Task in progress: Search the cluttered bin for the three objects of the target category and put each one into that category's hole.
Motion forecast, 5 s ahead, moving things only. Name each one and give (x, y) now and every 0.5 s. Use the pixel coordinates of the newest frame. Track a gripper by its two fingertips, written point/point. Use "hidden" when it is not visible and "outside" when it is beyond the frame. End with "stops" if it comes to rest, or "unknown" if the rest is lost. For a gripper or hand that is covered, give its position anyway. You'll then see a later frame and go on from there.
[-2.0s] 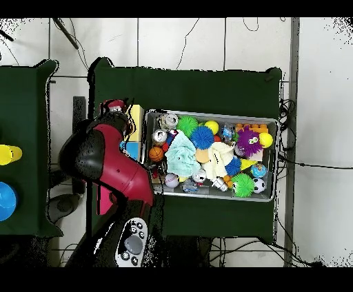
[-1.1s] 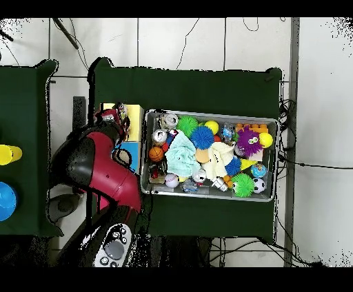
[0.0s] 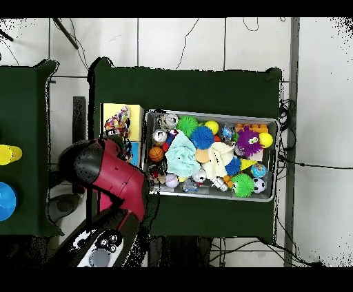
gripper: (129, 131)/(133, 142) (133, 119)/(138, 130) (138, 106)/(142, 118) (129, 102)/(133, 114) (124, 106)/(128, 117) (122, 116)/(125, 127) (125, 118)/(129, 129) (129, 119)/(133, 129) (132, 125)/(132, 125) (134, 125)/(134, 125) (138, 120)/(138, 120)

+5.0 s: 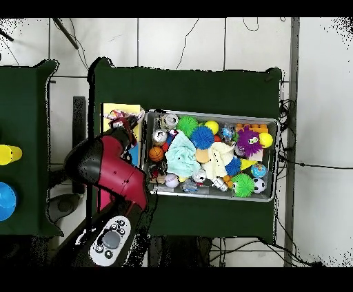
multicolored rope toy: (122, 117) (124, 114) (125, 112) (127, 112) (127, 117) (122, 117) (118, 117) (115, 117) (116, 118) (116, 118) (115, 115)
gripper: (137, 121)/(137, 121) (140, 116)/(140, 116) (141, 115)/(141, 115) (142, 121)/(142, 121) (136, 123)/(136, 123) (130, 123)/(130, 123) (122, 124)/(122, 124) (120, 124)/(120, 124) (126, 125)/(126, 125) (128, 122)/(128, 122) (125, 116)/(130, 122)

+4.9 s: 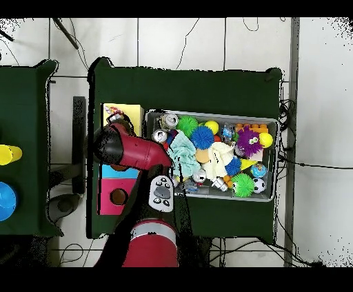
gripper: (125, 116)/(129, 122) (126, 117)/(130, 122) (132, 121)/(132, 121) (130, 122)/(130, 122) (124, 130)/(124, 130) (122, 136)/(122, 136) (122, 135)/(122, 135) (122, 124)/(122, 124) (116, 122)/(116, 122) (121, 115)/(121, 115) (124, 117)/(124, 117)

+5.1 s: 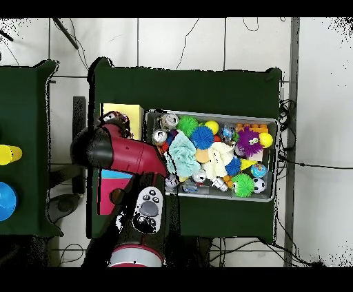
gripper: (125, 119)/(125, 119) (126, 121)/(126, 121) (127, 125)/(127, 125) (128, 121)/(128, 121) (128, 120)/(128, 120) (126, 125)/(126, 125) (121, 131)/(121, 131) (120, 128)/(120, 128) (139, 132)/(139, 132) (181, 129)/(181, 129) (192, 121)/(194, 123)

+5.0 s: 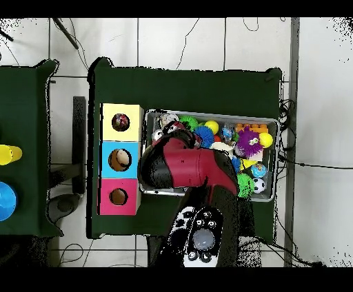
gripper: (193, 124)/(193, 124) (187, 116)/(198, 122) (186, 110)/(197, 116) (176, 104)/(188, 111) (162, 92)/(174, 98) (155, 95)/(166, 101) (150, 103)/(161, 108) (154, 106)/(164, 111) (161, 107)/(171, 112) (170, 115)/(179, 121) (173, 121)/(182, 127)

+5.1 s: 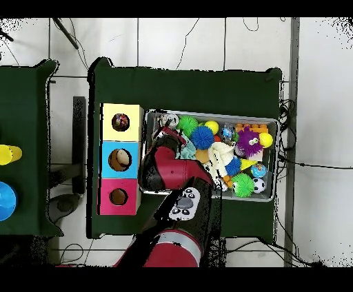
gripper: (174, 121)/(183, 127) (174, 121)/(183, 127) (176, 115)/(185, 122) (177, 108)/(185, 115) (163, 111)/(170, 118) (152, 120)/(160, 127) (146, 127)/(154, 134) (149, 130)/(156, 136) (160, 134)/(167, 141) (165, 138)/(173, 145) (169, 135)/(177, 142)

